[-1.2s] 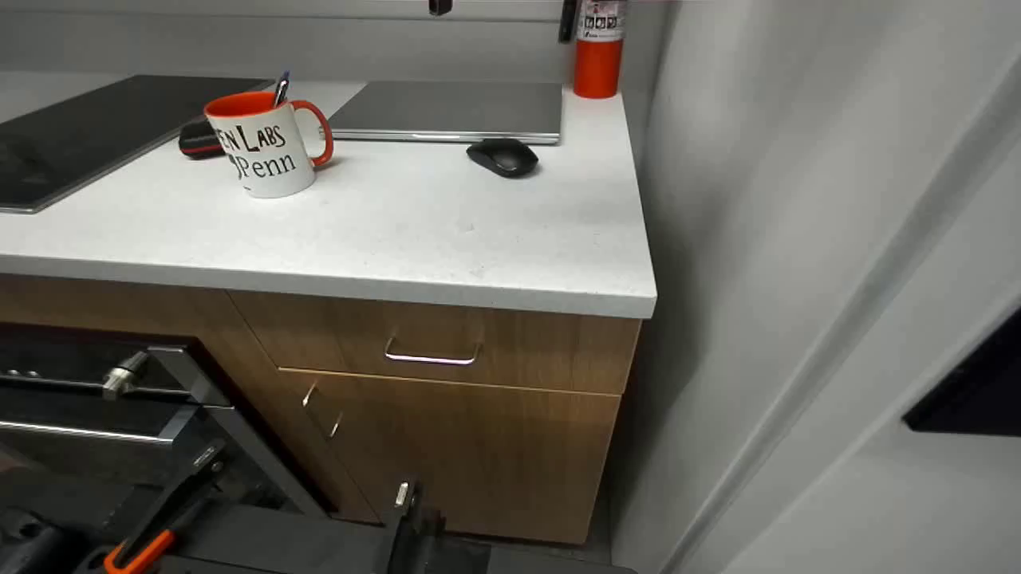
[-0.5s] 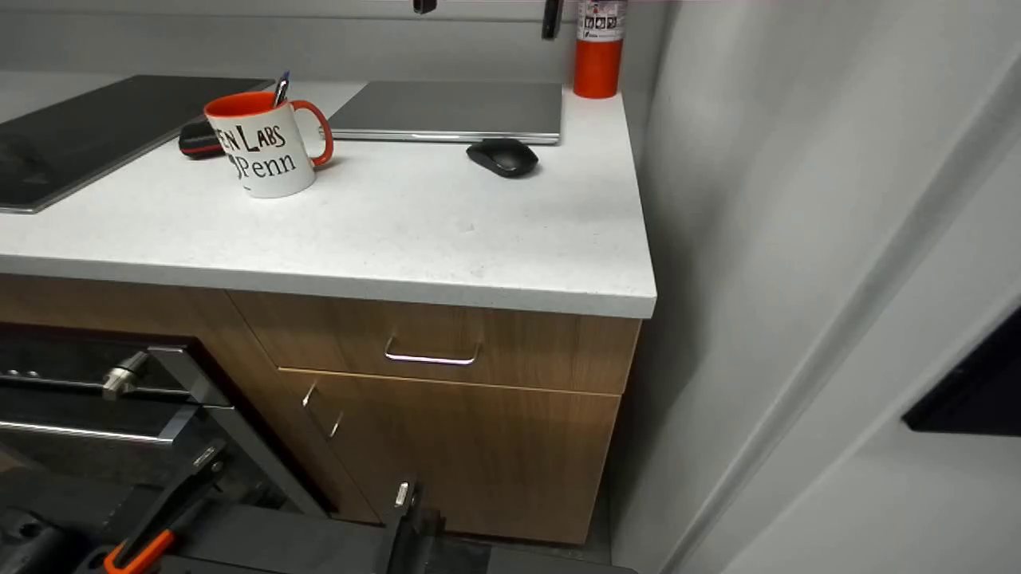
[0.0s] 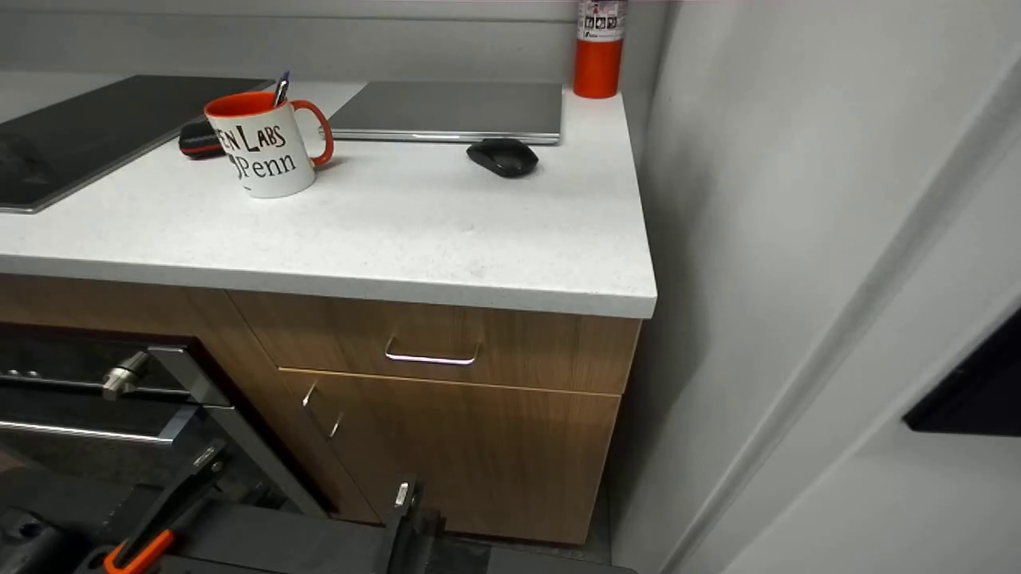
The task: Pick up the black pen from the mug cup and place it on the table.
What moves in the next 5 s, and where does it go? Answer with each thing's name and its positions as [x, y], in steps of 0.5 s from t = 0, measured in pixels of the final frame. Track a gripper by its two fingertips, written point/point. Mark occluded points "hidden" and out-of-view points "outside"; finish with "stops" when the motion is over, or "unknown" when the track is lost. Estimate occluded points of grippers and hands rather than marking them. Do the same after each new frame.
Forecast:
black pen: [273, 128] [273, 128] [273, 128] [273, 128] [273, 128] [273, 128] [273, 128] [273, 128] [272, 129] [271, 129] [282, 90]
gripper: outside outside outside [257, 25]/outside [281, 67]/[192, 48] [283, 82]/[201, 63] [294, 97]/[219, 77] [305, 94]/[237, 72] [294, 96]/[267, 87] [290, 89]/[281, 86] [302, 41]/[293, 38]

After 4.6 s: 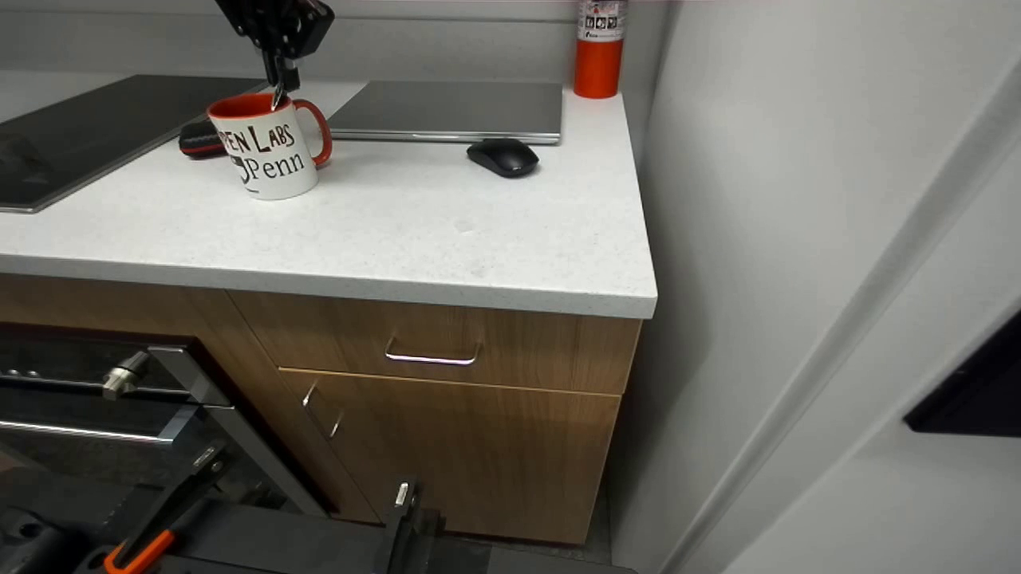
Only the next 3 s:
black pen: [271, 129] [285, 80] [304, 109] [324, 144] [338, 172] [339, 184] [340, 196]
gripper: [290, 87]/[281, 84] [305, 22]/[295, 18] outside [338, 64]/[327, 61] [358, 141]/[348, 140] [384, 149]/[356, 145] [415, 132]/[350, 124]

